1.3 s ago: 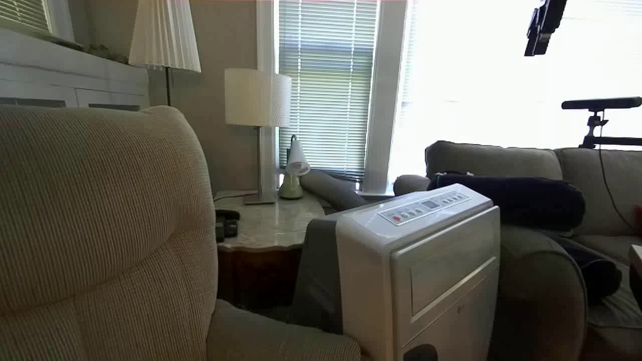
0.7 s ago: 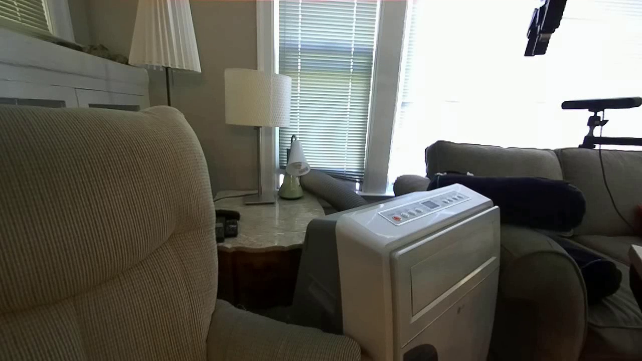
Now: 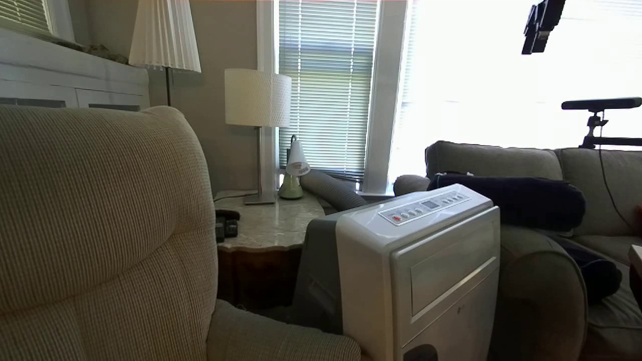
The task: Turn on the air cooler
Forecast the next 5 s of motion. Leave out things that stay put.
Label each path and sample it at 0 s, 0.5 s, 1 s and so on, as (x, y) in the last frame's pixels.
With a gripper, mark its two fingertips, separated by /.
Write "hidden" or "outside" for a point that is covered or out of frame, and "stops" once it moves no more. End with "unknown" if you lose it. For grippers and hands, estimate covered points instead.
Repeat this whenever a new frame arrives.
gripper: (527, 54)/(536, 53) (522, 32)/(539, 29) (504, 24)/(527, 14) (467, 52)/(490, 48) (451, 84)/(476, 84) (444, 96)/(469, 98) (440, 107)/(463, 111) (417, 143)/(429, 148) (406, 175)/(407, 176) (407, 199)/(407, 200) (400, 209)/(400, 209)

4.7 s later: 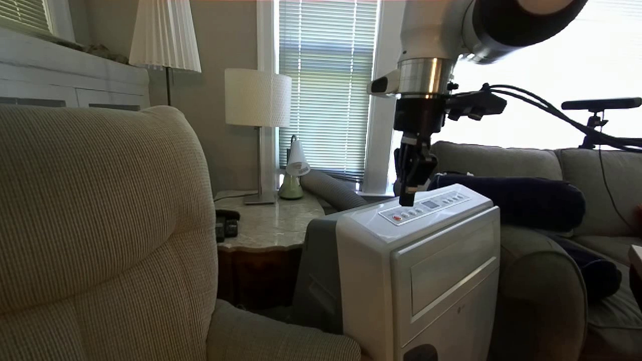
gripper: (406, 205)/(406, 205) (396, 207)/(396, 207) (394, 211)/(394, 211) (396, 215)/(396, 215) (396, 215)/(396, 215) (397, 217)/(397, 218) (397, 218)/(397, 218) (405, 197)/(405, 197) (448, 157)/(453, 158) (476, 116)/(491, 113) (485, 106)/(502, 101)

